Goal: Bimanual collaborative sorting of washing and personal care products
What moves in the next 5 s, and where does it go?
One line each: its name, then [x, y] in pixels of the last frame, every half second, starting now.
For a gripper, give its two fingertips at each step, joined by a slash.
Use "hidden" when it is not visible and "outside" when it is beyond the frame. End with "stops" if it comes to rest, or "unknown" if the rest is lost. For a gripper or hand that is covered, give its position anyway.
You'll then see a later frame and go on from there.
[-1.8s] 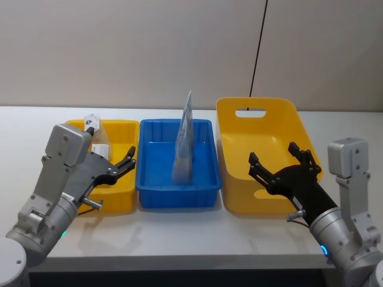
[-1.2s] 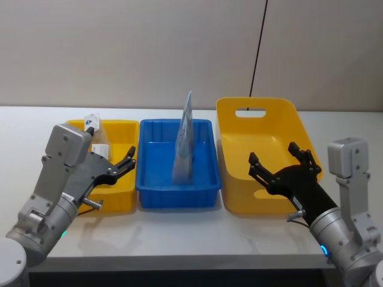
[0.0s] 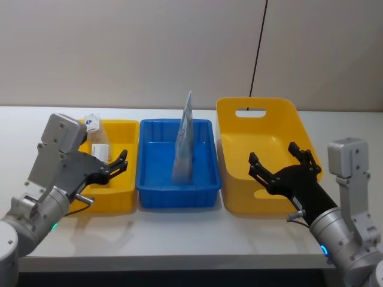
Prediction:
robot's left gripper: [86, 135]/[123, 153] [82, 140]/[118, 156] [85, 147]/[121, 162] [86, 148]/[121, 163] [86, 149]/[121, 164] [85, 151]/[120, 165] [80, 152]/[115, 165] [83, 153]/[118, 164] [82, 151]/[116, 162] [83, 153]/[111, 162] [89, 155]/[102, 160]

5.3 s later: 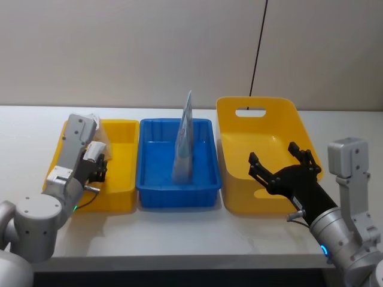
white patterned tissue pack: [95, 163] [86, 148] [79, 125] [84, 112] [100, 115] [116, 128] [132, 148] [148, 170] [164, 192] [162, 195] [161, 196]
robot's left gripper: [87, 154]/[100, 157] [77, 138]/[90, 142] [64, 108]/[78, 113] [73, 96]/[87, 103] [90, 97]/[103, 106] [107, 108]/[118, 120] [128, 131]/[135, 146] [156, 162]/[160, 181] [161, 171]/[165, 189] [160, 174]/[163, 192] [159, 175]/[163, 193]
robot's right gripper: [253, 154]/[291, 143] [253, 154]/[291, 143] [253, 154]/[291, 143] [253, 154]/[291, 143] [253, 154]/[291, 143] [253, 154]/[291, 143] [253, 154]/[291, 143] [253, 154]/[291, 143] [253, 154]/[291, 143] [252, 152]/[290, 140] [251, 144]/[285, 127]

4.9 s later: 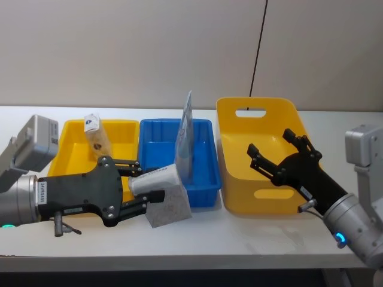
white patterned tissue pack: [161, 196] [161, 196] [161, 196] [161, 196] [161, 196] [161, 196] [161, 196] [161, 196] [161, 196] [168, 193] [176, 189]
robot's left gripper: [159, 174]/[163, 192] [159, 175]/[162, 193] [159, 175]/[162, 193] [159, 175]/[162, 193] [159, 175]/[162, 193] [159, 175]/[162, 193] [159, 175]/[162, 193] [159, 175]/[162, 193] [159, 175]/[162, 193] [159, 172]/[164, 195] [157, 162]/[166, 207]
robot's right gripper: [251, 145]/[286, 129] [252, 140]/[281, 119] [249, 146]/[269, 119] [237, 173]/[246, 137] [221, 203]/[222, 161] [205, 211]/[204, 168] [189, 219]/[186, 174] [173, 225]/[169, 179] [157, 218]/[155, 188] [151, 213]/[151, 195] [153, 212]/[153, 194]

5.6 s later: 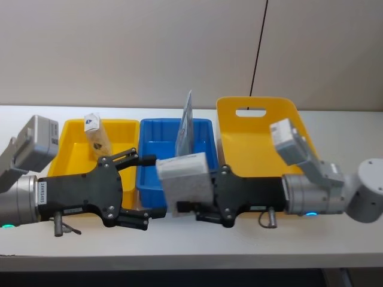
white patterned tissue pack: [186, 184] [218, 166] [250, 149] [272, 137] [284, 129] [293, 122] [301, 116] [291, 101] [279, 91] [273, 89] [264, 98]
robot's right gripper: [177, 202]/[178, 185] [213, 182]/[216, 166] [239, 162]/[245, 149] [260, 147]/[269, 137] [276, 138]/[287, 130] [289, 131]/[301, 125] [294, 122]/[307, 118] [281, 106]/[294, 104] [266, 96]/[279, 94] [264, 94]/[277, 92] [257, 98]/[271, 95]

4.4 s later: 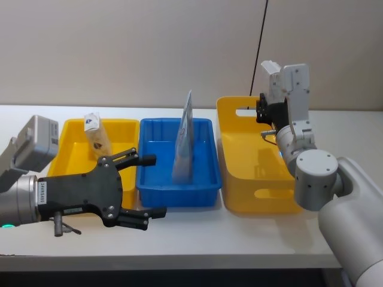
white patterned tissue pack: [275, 87] [266, 96] [258, 126] [251, 144] [246, 146] [242, 147] stops
robot's right gripper: [264, 94]/[277, 92] [259, 98]/[272, 95] [250, 99]/[277, 93] [247, 96]/[282, 87] [248, 99]/[287, 90] [243, 119]/[284, 109] [224, 140]/[266, 131] [203, 154]/[244, 145] [197, 157]/[236, 148] [196, 151]/[234, 142] [199, 150]/[237, 141]

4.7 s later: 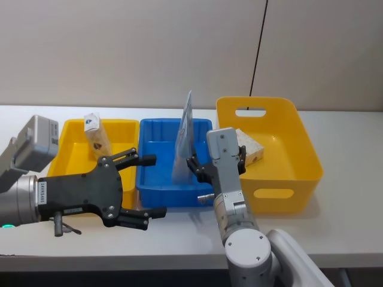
light blue refill pouch: [183, 152] [183, 152] [183, 152] [183, 152] [183, 152] [183, 152] [183, 152] [184, 152] [187, 151] [195, 141] [201, 121]
robot's right gripper: [195, 150]/[233, 141] [202, 151]/[240, 141] [199, 150]/[235, 138] [182, 150]/[217, 137] [174, 148]/[209, 135] [167, 145]/[202, 132] [167, 139]/[194, 129] [176, 134]/[186, 130] [188, 132]/[189, 132] [194, 118]/[195, 118] [196, 96]/[197, 96]

